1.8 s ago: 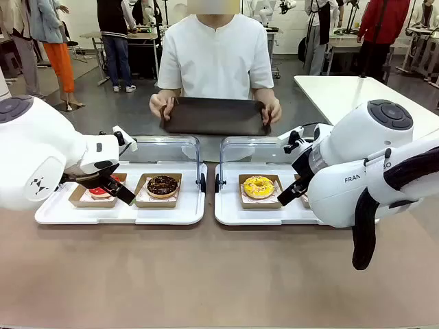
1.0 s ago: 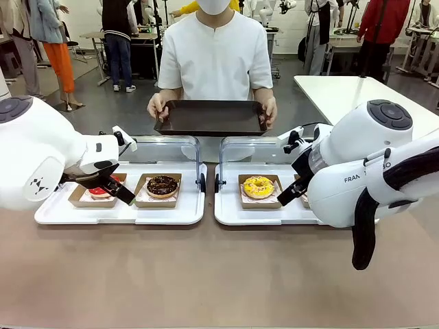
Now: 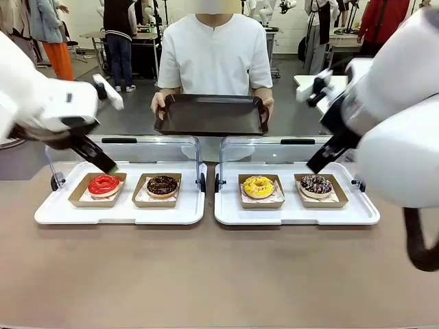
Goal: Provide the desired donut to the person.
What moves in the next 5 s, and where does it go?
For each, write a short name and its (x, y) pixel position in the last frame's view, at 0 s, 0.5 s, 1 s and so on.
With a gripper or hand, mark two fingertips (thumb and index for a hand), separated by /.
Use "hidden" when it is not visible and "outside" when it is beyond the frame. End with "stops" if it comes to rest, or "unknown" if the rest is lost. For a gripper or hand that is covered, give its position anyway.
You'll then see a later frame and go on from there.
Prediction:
black serving tray with handles: (211, 115) (211, 115) (211, 115) (211, 114) (212, 112) (217, 110) (217, 112) (215, 107) (217, 102) (219, 97) (214, 94)
hand on the left: (164, 106)/(162, 115) (164, 106)/(162, 114) (164, 105)/(161, 114) (163, 104)/(161, 113) (164, 102)/(162, 111) (169, 99)/(167, 110) (170, 99)/(167, 110) (167, 96)/(164, 107) (117, 101)/(110, 111) (77, 105)/(68, 116) (79, 107)/(72, 123)
hand on the right: (265, 104)/(264, 119) (264, 104)/(264, 118) (263, 103)/(264, 117) (262, 103)/(263, 117) (263, 102)/(264, 115) (266, 97)/(268, 113) (267, 100)/(268, 116) (263, 95)/(267, 110) (265, 90)/(270, 105) (266, 85)/(271, 100) (264, 82)/(268, 97)
robot's left gripper: (111, 170)/(87, 149) (88, 150)/(61, 124) (91, 138)/(67, 124) (50, 85)/(50, 81) (0, 83)/(8, 76) outside outside stops
robot's right gripper: (344, 145)/(315, 168) (356, 140)/(326, 165) (346, 125)/(326, 140) (389, 81)/(412, 83) (420, 100)/outside (433, 113)/outside (430, 116)/outside stops

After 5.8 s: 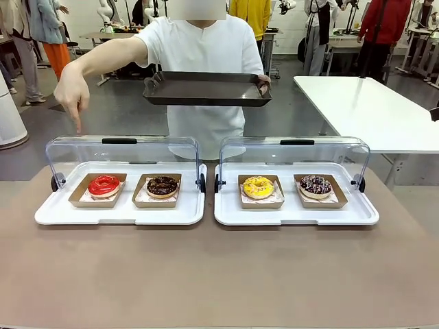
black serving tray with handles: (207, 89) (207, 91) (206, 93) (210, 95) (214, 96) (214, 97) (214, 101) (215, 110) (216, 114) stops
hand on the left: (82, 110)/(79, 133) (86, 109)/(83, 133) (89, 109)/(86, 132) (91, 108)/(87, 131) (91, 108)/(87, 131) (91, 108)/(88, 132) (91, 107)/(89, 130) stops
hand on the right: (259, 77)/(263, 92) (259, 78)/(262, 94) (259, 80)/(262, 96) (262, 83)/(265, 98) (265, 85)/(269, 100) (265, 85)/(269, 100) (265, 89)/(268, 104) (265, 99)/(268, 114) (264, 104)/(268, 118) stops
robot's left gripper: outside outside (18, 150)/(35, 131) (30, 189)/(52, 168) (36, 199)/(56, 178) (37, 199)/(57, 178) (46, 204)/(63, 181) (61, 209)/(75, 186) (66, 210)/(80, 188) (69, 211)/(82, 189) (73, 213)/(85, 191)

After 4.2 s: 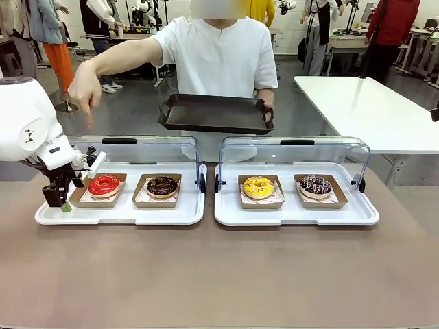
red glazed donut in a brown paper box: (98, 189) (98, 189) (98, 189) (98, 189) (98, 189) (98, 190) (91, 194) (79, 192) (72, 157) (68, 137) (69, 139)
hand on the left: (94, 106)/(91, 128) (92, 106)/(89, 128) (92, 106)/(90, 128) (94, 105)/(91, 127) (95, 103)/(90, 123) (126, 106)/(122, 118) (155, 107)/(152, 114) (167, 103)/(164, 113) (167, 101)/(164, 110) (165, 96)/(162, 105) (158, 96)/(155, 105)
hand on the right: (265, 104)/(268, 118) (264, 104)/(267, 118) (263, 103)/(267, 117) (263, 102)/(267, 117) (264, 103)/(267, 117) (265, 103)/(268, 118) (266, 103)/(268, 117) (265, 101)/(268, 116) (265, 101)/(268, 115) (265, 97)/(268, 111) (267, 94)/(269, 109)
robot's left gripper: (67, 211)/(80, 188) (72, 211)/(84, 189) (72, 213)/(85, 192) (72, 215)/(82, 199) (76, 212)/(81, 204) (78, 208)/(79, 207) (78, 206)/(78, 205) (44, 208)/(44, 207) (31, 172)/(31, 172) (30, 147)/(31, 146) (32, 150)/(32, 149)

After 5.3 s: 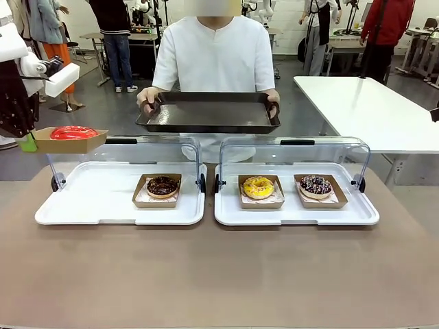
red glazed donut in a brown paper box: (69, 140) (70, 136) (71, 132) (105, 96) (141, 88) (156, 100) (159, 106) (159, 109) (159, 113) (162, 114) (163, 116)
black serving tray with handles: (209, 113) (206, 120) (204, 127) (203, 128) (202, 128) stops
hand on the left: (152, 102)/(150, 112) (148, 108)/(145, 118) (143, 113)/(141, 123) (140, 114)/(138, 123) stops
hand on the right: (269, 99)/(272, 114) (268, 103)/(272, 122) (268, 108)/(272, 129) (266, 109)/(272, 130) (265, 110)/(271, 130) stops
robot's left gripper: (32, 150)/(32, 149) (32, 150)/(32, 149) (32, 145)/(32, 145) (57, 94)/(57, 93) (124, 96)/(124, 95) (131, 109)/(131, 109) (137, 115)/(137, 115) (137, 116)/(137, 115) (137, 121)/(137, 120) (142, 120)/(142, 120) (141, 126)/(145, 119)

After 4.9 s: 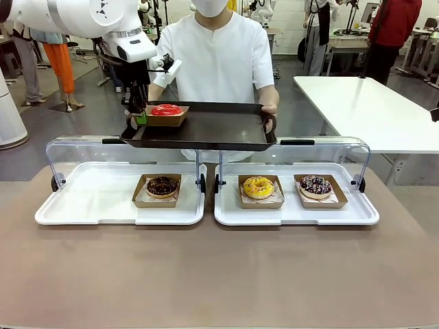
red glazed donut in a brown paper box: (163, 115) (163, 117) (162, 118) (162, 118) (161, 117) (162, 115) (162, 112) (170, 108) (182, 110) (185, 108) (184, 106)
black serving tray with handles: (200, 126) (200, 125) (199, 125) (199, 125) (199, 124) (200, 121) (201, 118) (207, 114) (215, 116) (217, 113) (217, 111)
hand on the left: (140, 111)/(135, 124) (140, 111)/(135, 124) (140, 111)/(136, 123) (139, 111)/(136, 122) (138, 111)/(136, 121) (134, 109)/(136, 120) (130, 108)/(136, 118) (142, 102)/(146, 114) (161, 103)/(160, 113) (165, 101)/(163, 110) (165, 100)/(163, 109)
hand on the right: (262, 109)/(269, 127) (262, 108)/(268, 127) (261, 108)/(267, 127) (260, 108)/(267, 126) (260, 106)/(266, 125) (261, 104)/(267, 122) (263, 101)/(267, 119) (264, 99)/(268, 115) (264, 102)/(269, 117) (266, 101)/(269, 114) (265, 99)/(268, 112)
robot's left gripper: (143, 124)/(144, 122) (142, 127)/(147, 120) (139, 128)/(148, 114) (138, 128)/(149, 111) (132, 123)/(145, 106) (86, 131)/(105, 109) (72, 145)/(92, 120) (73, 143)/(93, 118) (64, 124)/(78, 100) (27, 98)/(38, 77) (16, 136)/(32, 121)

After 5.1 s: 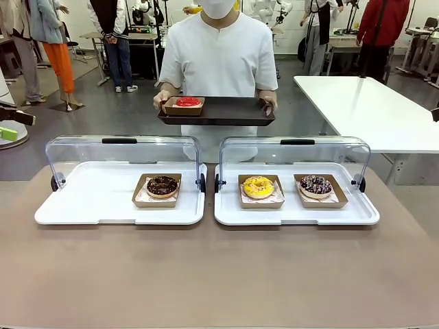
hand on the left: (165, 99)/(163, 109) (161, 85)/(157, 94) (157, 70)/(151, 79) (152, 56)/(145, 64) (167, 112)/(162, 134) (163, 113)/(158, 136) (157, 113)/(154, 135) (153, 111)/(152, 134) (154, 111)/(153, 133) (155, 110)/(154, 131) (158, 110)/(157, 130)
robot's left gripper: (17, 138)/(33, 122) (16, 138)/(35, 122) (16, 139)/(34, 123) (16, 139)/(34, 123) (16, 139)/(34, 123) (16, 139)/(34, 123) (16, 139)/(34, 123) (16, 139)/(35, 122) (38, 136)/(52, 118) (83, 173)/(99, 157) (111, 182)/(123, 165)

